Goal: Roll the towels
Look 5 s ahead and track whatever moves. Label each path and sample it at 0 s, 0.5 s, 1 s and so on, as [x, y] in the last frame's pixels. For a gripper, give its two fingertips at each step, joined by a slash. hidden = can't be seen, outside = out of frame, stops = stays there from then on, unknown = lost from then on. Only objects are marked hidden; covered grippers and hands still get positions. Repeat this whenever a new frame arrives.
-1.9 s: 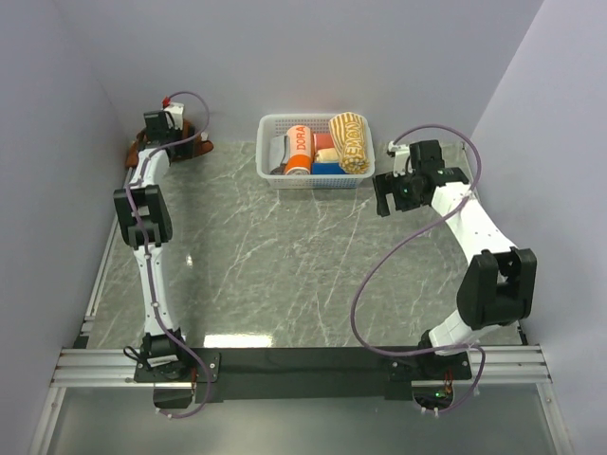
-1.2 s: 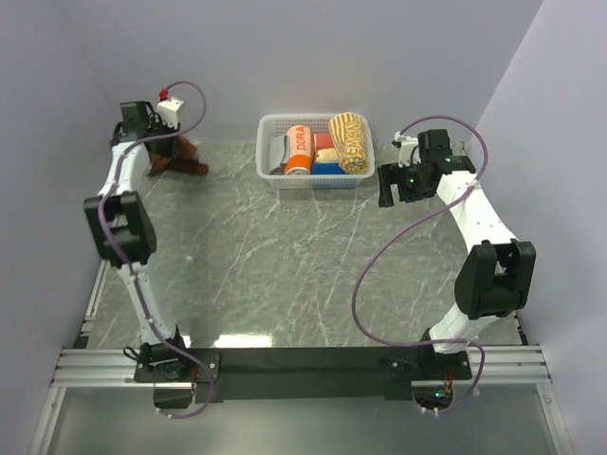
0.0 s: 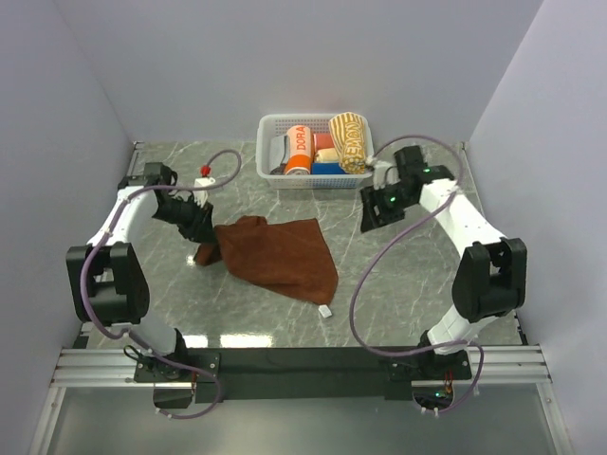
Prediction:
brown towel: [275, 258] [275, 258] [275, 258] [268, 254] [274, 247] [281, 245] [289, 246] [294, 245] [289, 236] [287, 257] [293, 260]
robot's left gripper: [216, 239]/[218, 241] [182, 233]/[194, 235] [184, 257]/[199, 259] [188, 261]/[189, 261] [191, 263]/[204, 267] [215, 274]/[220, 278] [204, 250]/[209, 253] [240, 269]/[251, 283] [235, 257]/[235, 257] [213, 253]/[213, 253] [215, 211]/[221, 218]
robot's right gripper: [362, 230]/[375, 226] [328, 286]/[334, 276] [317, 306]/[324, 287] [324, 288]/[324, 288] [342, 253]/[342, 253] [348, 252]/[348, 252] [363, 235]/[363, 235] [363, 235]/[363, 235] [371, 231]/[371, 231] [394, 231]/[394, 231] [384, 239]/[384, 239]

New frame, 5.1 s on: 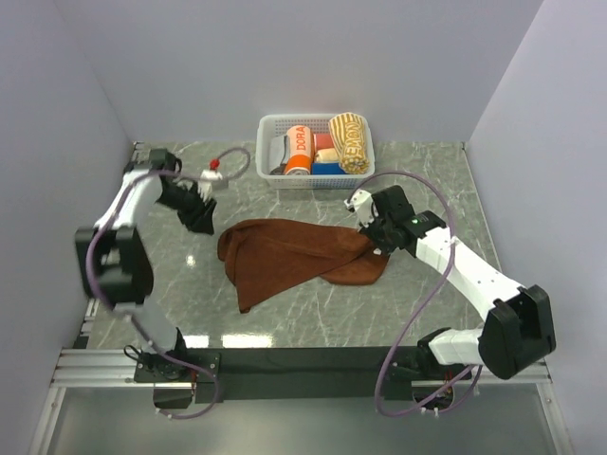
brown towel: [296, 258] [297, 257] [306, 254] [314, 243] [310, 249] [315, 277] [313, 272] stops
robot's left gripper: [210, 224]/[215, 232] [241, 293]/[236, 309] [247, 300]/[245, 305] [212, 213]/[212, 213] [198, 241]/[198, 241] [207, 228]/[207, 229] [183, 206]/[193, 208] [221, 221]/[225, 221] [227, 223]/[230, 223] [229, 228]/[231, 227] [220, 214]/[222, 214]
robot's right gripper: [382, 241]/[382, 241] [381, 245]/[381, 245] [384, 246]/[384, 246] [401, 219]/[401, 219] [432, 241]/[432, 241] [405, 229]/[405, 229] [408, 213]/[425, 203] [400, 229]/[402, 228] [395, 226]/[396, 226] [396, 226]/[396, 226] [400, 229]/[400, 229]

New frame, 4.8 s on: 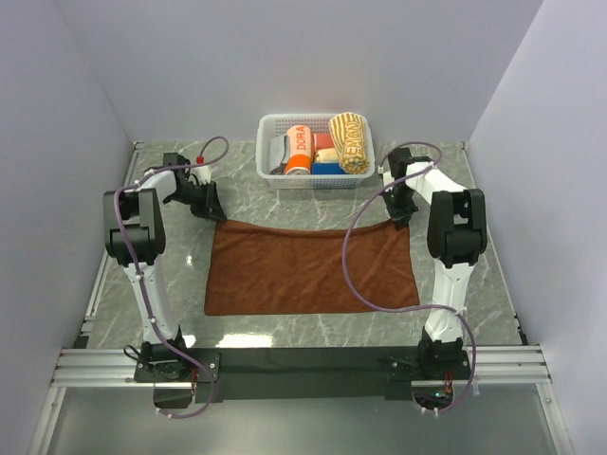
robot's left gripper: [224, 219]/[226, 219] [218, 211]/[222, 211] [207, 226]/[212, 229] [207, 298]/[209, 302] [212, 301]/[213, 303] [201, 302]/[202, 304] [194, 265]/[200, 272] [204, 221]/[214, 225] [211, 219]/[220, 223] [215, 216]/[221, 218] [219, 217]/[219, 217]
robot's right gripper: [398, 229]/[398, 229] [394, 227]/[397, 227] [407, 233]/[410, 232] [409, 294]/[410, 293] [417, 297]/[417, 297] [414, 300]/[418, 295] [397, 244]/[407, 238] [402, 222]/[412, 219] [400, 220]/[409, 217] [400, 222]/[402, 221] [399, 223]/[399, 223]

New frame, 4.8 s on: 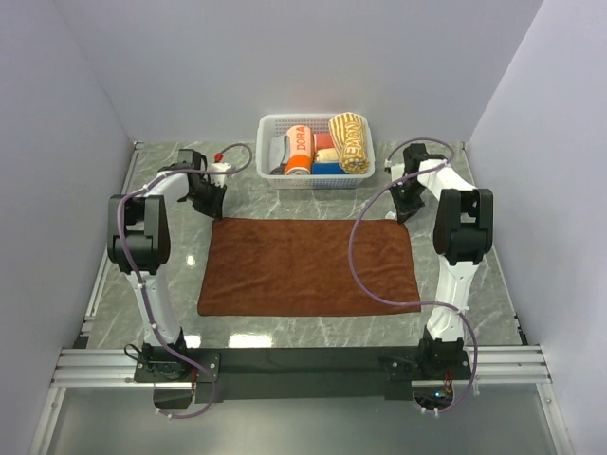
brown towel: [309, 268] [309, 268] [308, 266] [304, 259] [300, 252] [296, 249] [295, 257] [295, 263] [295, 265] stops
robot's left gripper: [220, 217]/[222, 218] [209, 215]/[218, 219] [214, 219]/[219, 221] [209, 214]/[209, 214] [203, 202]/[203, 202] [199, 198]/[199, 198] [191, 224]/[191, 224] [190, 250]/[190, 250] [185, 256]/[185, 256] [187, 275]/[187, 275] [186, 272]/[186, 272]
robot's right gripper: [399, 223]/[399, 223] [398, 223]/[398, 223] [398, 224]/[398, 224] [392, 225]/[392, 225] [387, 200]/[387, 200] [390, 207]/[390, 207] [392, 218]/[392, 218] [395, 243]/[395, 243] [397, 241]/[397, 241] [396, 263]/[396, 263] [397, 261]/[397, 261]

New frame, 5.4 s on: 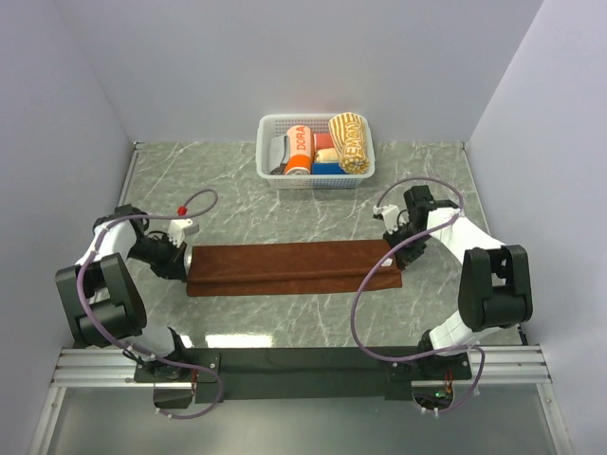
brown towel: [295, 268] [295, 269] [295, 271] [295, 271] [295, 271] [298, 271] [299, 271] [299, 271] [303, 271] stops
robot's left gripper: [186, 277]/[186, 277] [187, 282]/[187, 282] [187, 287]/[187, 287] [183, 271]/[187, 276] [197, 266]/[200, 268] [197, 266]/[201, 269] [201, 262]/[207, 266] [199, 256]/[207, 262] [198, 251]/[207, 257] [194, 239]/[214, 250] [188, 235]/[212, 240]
robot's right gripper: [399, 266]/[399, 266] [398, 271]/[398, 271] [399, 275]/[399, 275] [396, 255]/[399, 252] [392, 282]/[392, 282] [395, 283]/[402, 279] [396, 262]/[406, 259] [392, 272]/[402, 271] [416, 269]/[416, 269] [389, 257]/[389, 257] [343, 270]/[343, 270]

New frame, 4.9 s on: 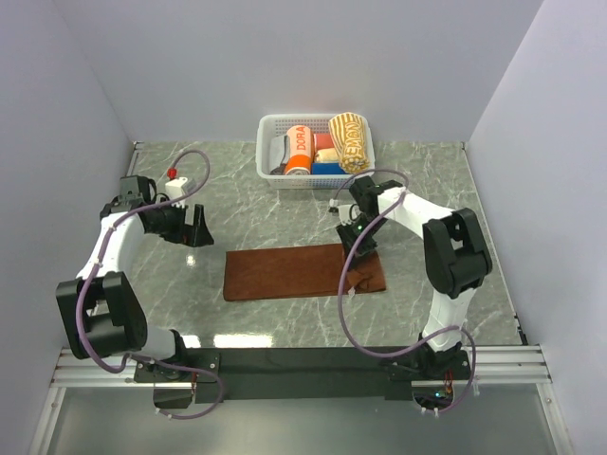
brown towel: [305, 271] [299, 271] [294, 271] [291, 271] [289, 272] [287, 272] [287, 272] [287, 274] [285, 275] [285, 273] [285, 263]
robot's left gripper: [190, 234]/[213, 240] [183, 237]/[209, 241] [182, 238]/[208, 241] [181, 239]/[207, 242] [181, 241]/[207, 244] [182, 243]/[208, 247] [221, 252]/[233, 257] [236, 258]/[236, 258] [256, 213]/[262, 216] [230, 247]/[238, 251] [244, 232]/[250, 234]
robot's right gripper: [348, 269]/[348, 269] [321, 265]/[321, 265] [303, 267]/[303, 267] [292, 269]/[292, 269] [284, 269]/[284, 269] [278, 264]/[286, 263] [331, 241]/[334, 240] [335, 253]/[336, 253] [331, 279]/[336, 277] [335, 276]/[340, 274] [337, 274]/[342, 273]

